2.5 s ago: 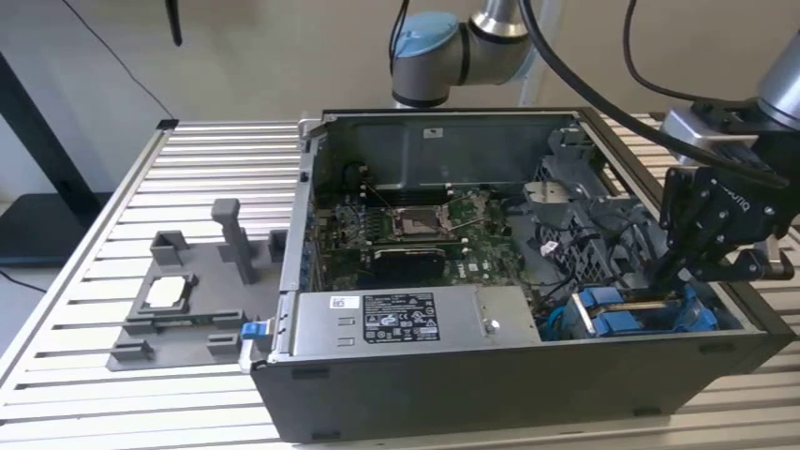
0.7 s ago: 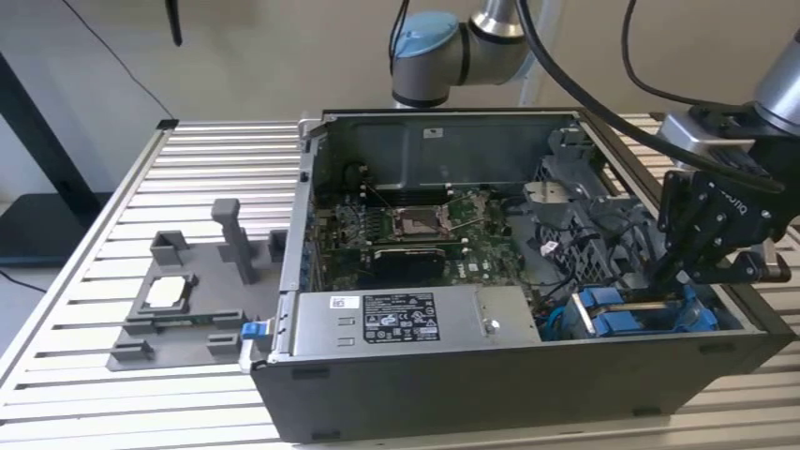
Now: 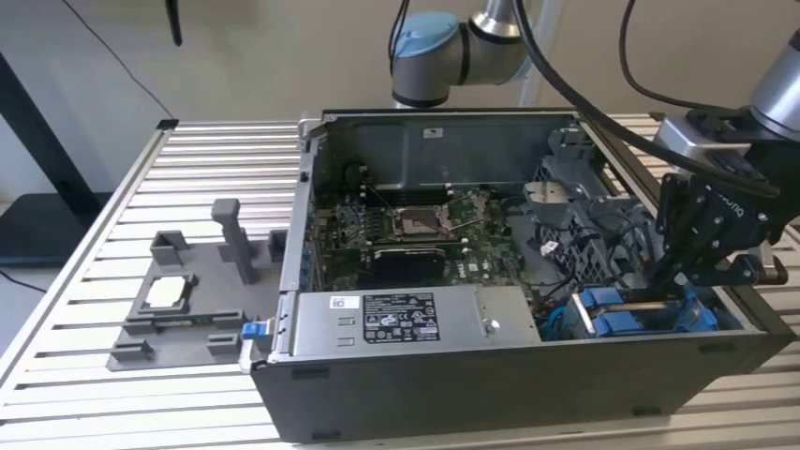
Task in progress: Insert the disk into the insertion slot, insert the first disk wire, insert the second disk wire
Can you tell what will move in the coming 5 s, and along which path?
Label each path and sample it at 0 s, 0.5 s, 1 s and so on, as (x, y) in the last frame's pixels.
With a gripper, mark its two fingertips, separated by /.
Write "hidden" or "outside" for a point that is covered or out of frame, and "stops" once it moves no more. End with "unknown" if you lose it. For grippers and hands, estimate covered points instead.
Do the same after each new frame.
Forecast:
gripper: (655, 282)/(660, 290) (655, 282)/(659, 290) (654, 282)/(659, 290) (653, 279)/(661, 293) (655, 276)/(663, 290) (657, 273)/(666, 287) (660, 269)/(669, 283) (662, 266)/(672, 280) (665, 261)/(674, 275) (665, 257)/(674, 271) (664, 251)/(673, 265)

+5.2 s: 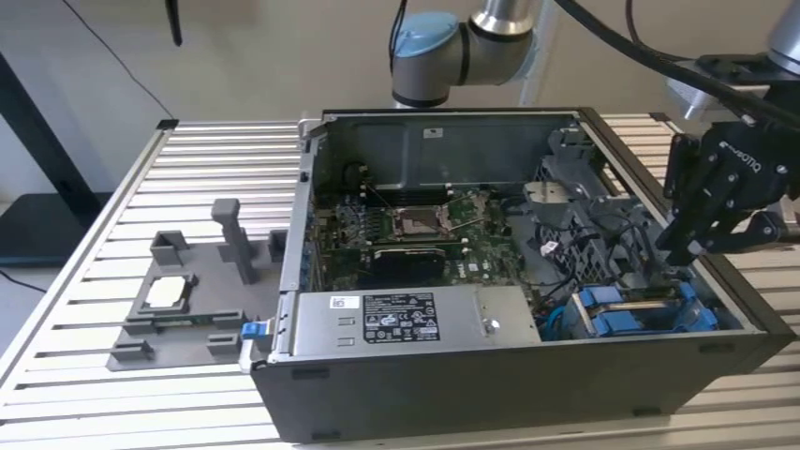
gripper: (664, 248)/(674, 262) (665, 243)/(674, 256) (663, 240)/(672, 253) (663, 235)/(672, 249) (660, 234)/(670, 247) (660, 233)/(670, 247) (657, 231)/(666, 245) (649, 225)/(658, 238) (646, 224)/(656, 237) (641, 224)/(652, 237) (632, 224)/(642, 237)

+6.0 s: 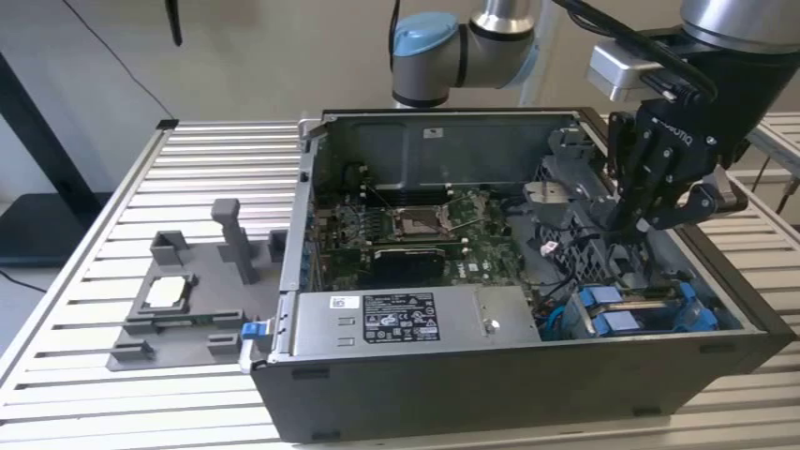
gripper: (619, 226)/(629, 239) (615, 228)/(626, 241) (612, 230)/(622, 242) (604, 228)/(614, 241) (603, 230)/(613, 242) (602, 230)/(612, 243) (600, 231)/(610, 244) stops

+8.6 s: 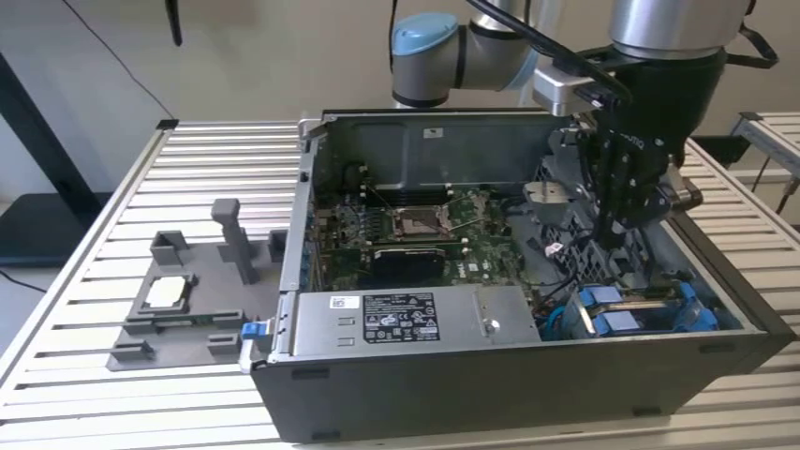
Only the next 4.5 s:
gripper: (605, 239)/(609, 243) (606, 239)/(609, 243) (604, 235)/(607, 239) (606, 240)/(609, 244) (608, 245)/(611, 249) (611, 249)/(614, 253) (615, 253)/(618, 258) (619, 257)/(622, 262) (623, 261)/(627, 266) (626, 265)/(630, 269)

